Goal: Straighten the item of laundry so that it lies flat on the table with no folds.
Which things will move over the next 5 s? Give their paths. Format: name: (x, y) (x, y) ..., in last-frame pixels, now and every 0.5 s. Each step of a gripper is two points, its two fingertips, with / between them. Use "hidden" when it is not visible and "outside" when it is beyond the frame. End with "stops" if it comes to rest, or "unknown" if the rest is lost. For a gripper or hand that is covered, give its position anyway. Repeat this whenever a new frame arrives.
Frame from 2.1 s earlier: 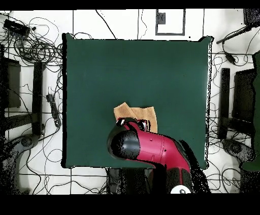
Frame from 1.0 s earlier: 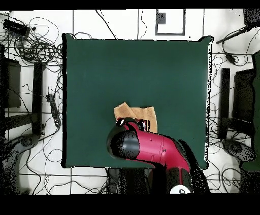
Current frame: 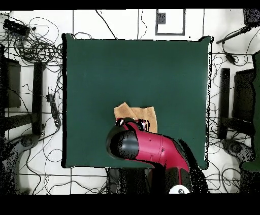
gripper: (130, 119)/(139, 120) (130, 119)/(139, 120) (130, 119)/(139, 120) (133, 117)/(142, 118) (131, 120)/(139, 121) (131, 121)/(139, 122) (131, 120)/(139, 121) (130, 119)/(138, 119) (132, 119)/(135, 119) (133, 119)/(133, 119) (132, 119)/(132, 119)

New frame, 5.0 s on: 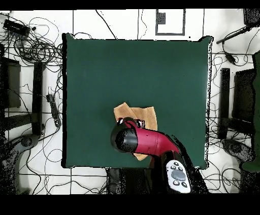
gripper: (132, 119)/(132, 119) (131, 118)/(131, 118) (131, 116)/(131, 116) (131, 116)/(131, 116) (127, 116)/(136, 117) (127, 116)/(136, 117) (128, 116)/(136, 117) (129, 121)/(137, 122) (132, 118)/(141, 119) (133, 115)/(142, 116) (135, 111)/(144, 112)

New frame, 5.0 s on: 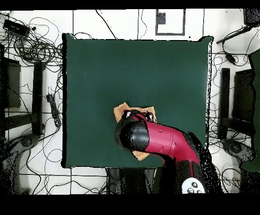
gripper: (135, 111)/(144, 112) (136, 111)/(145, 112) (136, 111)/(145, 112) (135, 115)/(144, 116) (137, 120)/(146, 121) (138, 122)/(146, 123) (138, 122)/(146, 123) (138, 120)/(147, 121) (137, 124)/(145, 125) stops

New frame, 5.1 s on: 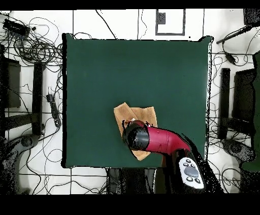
gripper: (136, 124)/(144, 125) (134, 128)/(142, 129) (132, 132)/(140, 132) (129, 132)/(137, 132) (123, 133)/(131, 132) (119, 134)/(127, 133) (120, 132)/(128, 131) (123, 133)/(131, 132) (126, 133)/(134, 132) (129, 133)/(137, 132) (128, 135)/(136, 134)

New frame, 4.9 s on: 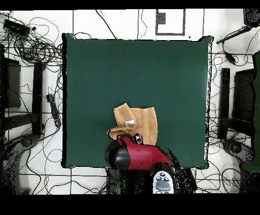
gripper: (128, 134)/(136, 134) (128, 132)/(136, 131) (129, 129)/(137, 129) (130, 129)/(138, 129) (129, 131)/(137, 131) (127, 135)/(135, 135) (126, 136)/(134, 136) (126, 136)/(133, 135) (119, 135)/(127, 134) (113, 134)/(121, 133) (111, 134)/(118, 133)

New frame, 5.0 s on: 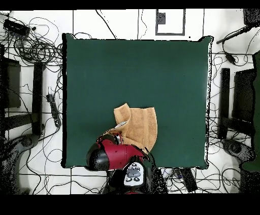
gripper: (111, 134)/(118, 133) (110, 133)/(118, 132) (108, 131)/(115, 130) (112, 127)/(120, 126) (132, 125)/(141, 126) (140, 131)/(148, 132) (136, 135)/(144, 136) (133, 140)/(140, 140) (131, 143)/(139, 143) (131, 142)/(138, 143) (129, 142)/(136, 142)

